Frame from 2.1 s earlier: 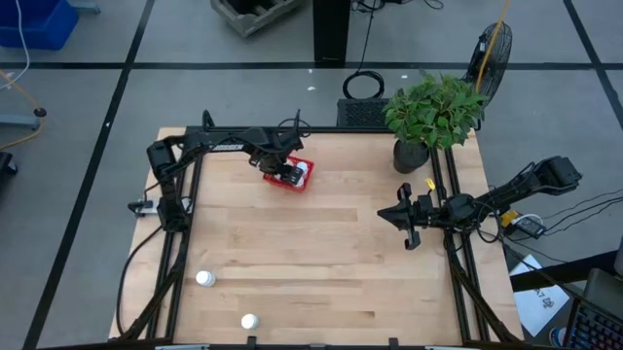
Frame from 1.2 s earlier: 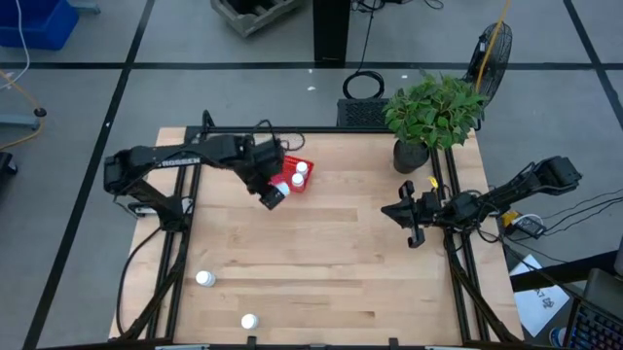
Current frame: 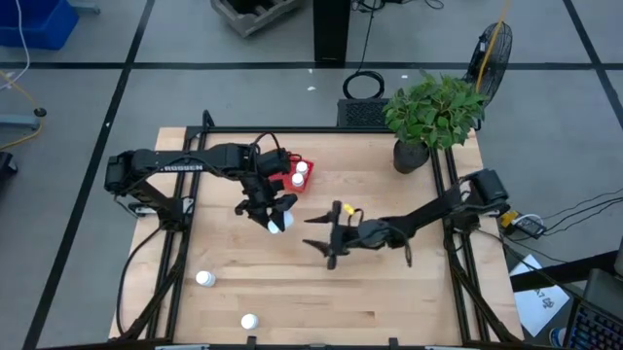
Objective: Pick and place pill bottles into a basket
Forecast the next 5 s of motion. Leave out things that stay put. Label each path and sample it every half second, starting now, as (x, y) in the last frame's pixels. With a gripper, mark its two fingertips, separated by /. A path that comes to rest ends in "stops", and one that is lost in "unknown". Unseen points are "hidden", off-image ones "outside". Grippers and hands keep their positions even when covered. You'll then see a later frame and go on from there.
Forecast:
white pill bottle: (280, 223) (279, 231) (284, 232) (285, 234) (291, 243) (305, 230) (306, 230) (306, 231) hidden hidden hidden
robot's left gripper: (273, 231)/(283, 230) (273, 231)/(282, 231) (275, 232)/(284, 232) (276, 229)/(285, 231) (280, 224)/(282, 228) (288, 213)/(291, 223) (298, 218)/(303, 238) (299, 221)/(303, 235) (300, 225)/(301, 234) (286, 214)/(288, 224) (272, 174)/(277, 182)
robot's right gripper: (302, 238)/(305, 220) (280, 248)/(282, 222) (278, 242)/(280, 219) (279, 241)/(280, 229) (287, 248)/(286, 238) (298, 236)/(299, 226) (297, 235)/(298, 225) (296, 239)/(296, 229) (296, 239)/(297, 225) (300, 242)/(301, 223) (304, 250)/(304, 231)

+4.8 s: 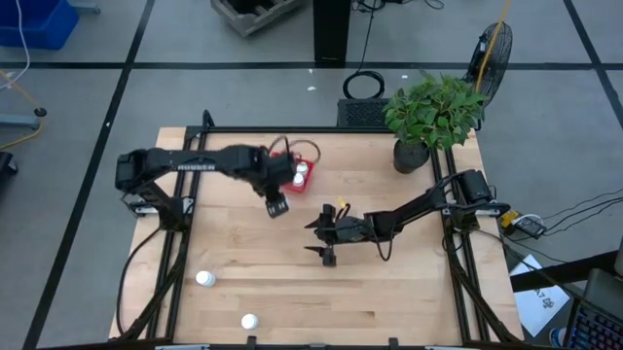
robot's left gripper: (276, 191)/(280, 200) (273, 154)/(278, 161) (276, 157)/(281, 163) (279, 161)/(284, 168) (279, 160)/(285, 170) (276, 160)/(283, 171) (268, 160)/(274, 171) (272, 175)/(275, 191) (252, 246)/(254, 264) (259, 299)/(260, 315) (255, 296)/(255, 318)
robot's right gripper: (303, 246)/(304, 228) (304, 250)/(304, 231) (305, 249)/(306, 231) (305, 249)/(305, 231) (305, 249)/(305, 231) (305, 249)/(305, 231) (306, 249)/(307, 231) (306, 268)/(303, 249) (305, 263)/(302, 245) (304, 259)/(302, 241) (303, 255)/(302, 237)

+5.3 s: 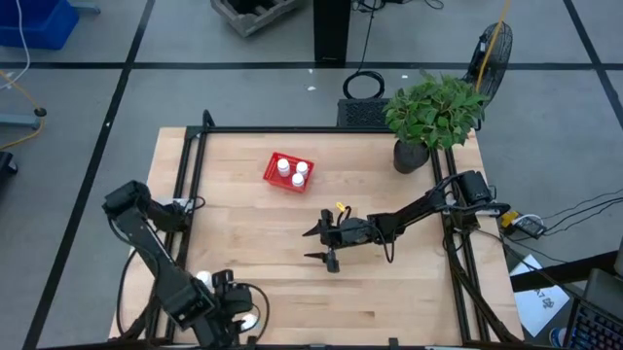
white pill bottle: (249, 322) (249, 322) (249, 322) (249, 322) (249, 322) hidden hidden hidden hidden (275, 161) hidden
robot's left gripper: (244, 301)/(246, 321) (248, 307)/(250, 327) (248, 314)/(250, 334) (249, 313)/(251, 333) (249, 312)/(251, 332) (249, 314)/(250, 330) (255, 306)/(256, 318) (255, 257)/(256, 269) (263, 187)/(266, 198) (274, 158)/(277, 167) (280, 165)/(282, 173)

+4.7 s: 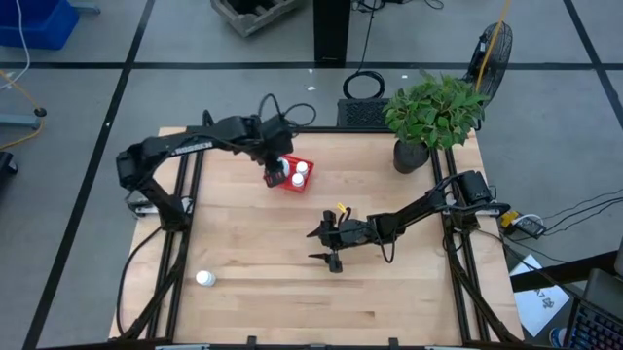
white pill bottle: (281, 164) hidden hidden hidden hidden hidden hidden hidden (276, 141) stops
robot's left gripper: (278, 159)/(281, 168) (281, 165)/(283, 174) (284, 163)/(286, 171) (285, 155)/(288, 163) (283, 152)/(286, 159) (285, 156)/(288, 164) (284, 155)/(289, 167) (278, 137)/(283, 151) (263, 119)/(274, 127) (267, 122)/(279, 128) (269, 129)/(281, 136)

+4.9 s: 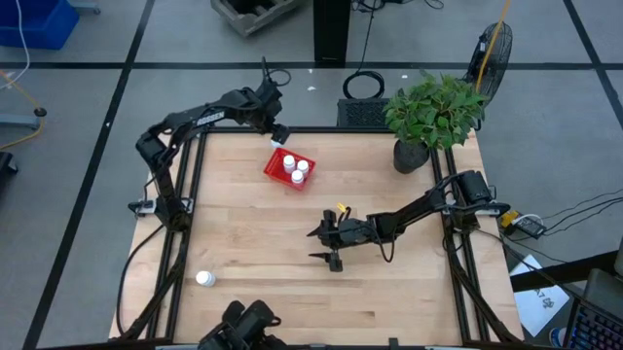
white pill bottle: (276, 141) hidden hidden hidden hidden hidden (266, 122) (260, 131) (268, 148) (278, 160) (283, 164)
robot's left gripper: (269, 129)/(280, 136) (270, 132)/(281, 138) (271, 135)/(282, 142) (272, 140)/(283, 147) (274, 141)/(281, 146) (273, 134)/(280, 139) (264, 121)/(271, 126) (255, 127)/(260, 133) (265, 144)/(269, 153) (274, 154)/(277, 164) (279, 159)/(282, 169)
robot's right gripper: (307, 253)/(306, 236) (307, 254)/(306, 236) (307, 254)/(306, 236) (307, 254)/(306, 236) (308, 254)/(307, 236) (308, 254)/(307, 236) (307, 253)/(305, 236) (296, 240)/(296, 221) (294, 207)/(302, 186) (290, 187)/(299, 165) (286, 184)/(295, 162)

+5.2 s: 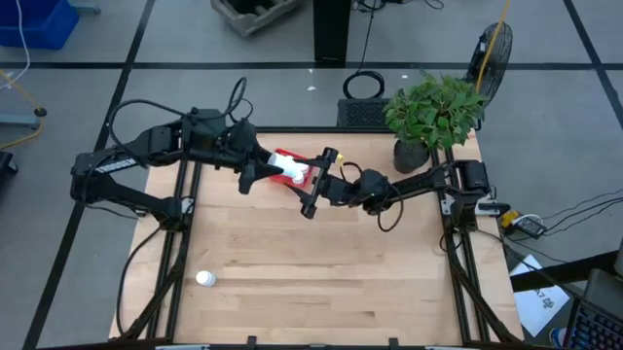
white pill bottle: (284, 165) (284, 166) (283, 166) (282, 166) (281, 167) (281, 170) (287, 153) (291, 148) (302, 164) (320, 202) hidden
robot's left gripper: (281, 159)/(283, 168) (280, 160)/(282, 169) (279, 160)/(281, 170) (279, 161)/(281, 170) (277, 155)/(280, 171) (241, 144)/(246, 161) (239, 160)/(243, 175) (243, 172)/(247, 184) (250, 170)/(254, 182) (265, 192)/(268, 201) (277, 205)/(278, 214)
robot's right gripper: (286, 179)/(295, 158) (285, 177)/(294, 156) (287, 181)/(296, 160) (289, 173)/(294, 160) (287, 171)/(292, 160) (289, 178)/(292, 167) (296, 157)/(298, 147) (299, 151)/(302, 142) (310, 165)/(312, 156) (342, 233)/(342, 224) (349, 258)/(350, 248)

